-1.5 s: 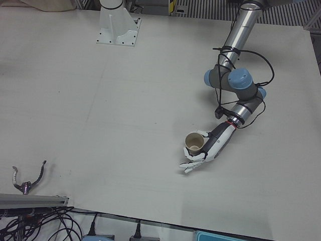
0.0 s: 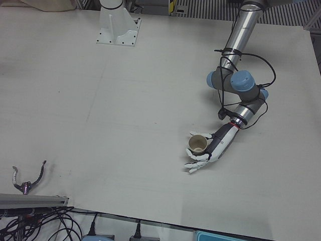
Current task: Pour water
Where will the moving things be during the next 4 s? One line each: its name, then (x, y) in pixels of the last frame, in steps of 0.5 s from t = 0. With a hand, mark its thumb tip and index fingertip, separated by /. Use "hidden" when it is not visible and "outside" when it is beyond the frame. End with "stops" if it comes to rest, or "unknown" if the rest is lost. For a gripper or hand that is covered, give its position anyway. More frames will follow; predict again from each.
white five-fingered robot hand: (190, 133)/(186, 149) (198, 128)/(192, 155) (205, 123)/(199, 161) (213, 118)/(205, 166) (226, 116)/(220, 171) (231, 115)/(226, 174) (236, 114)/(232, 176) (234, 113)/(231, 175) (233, 113)/(230, 175)

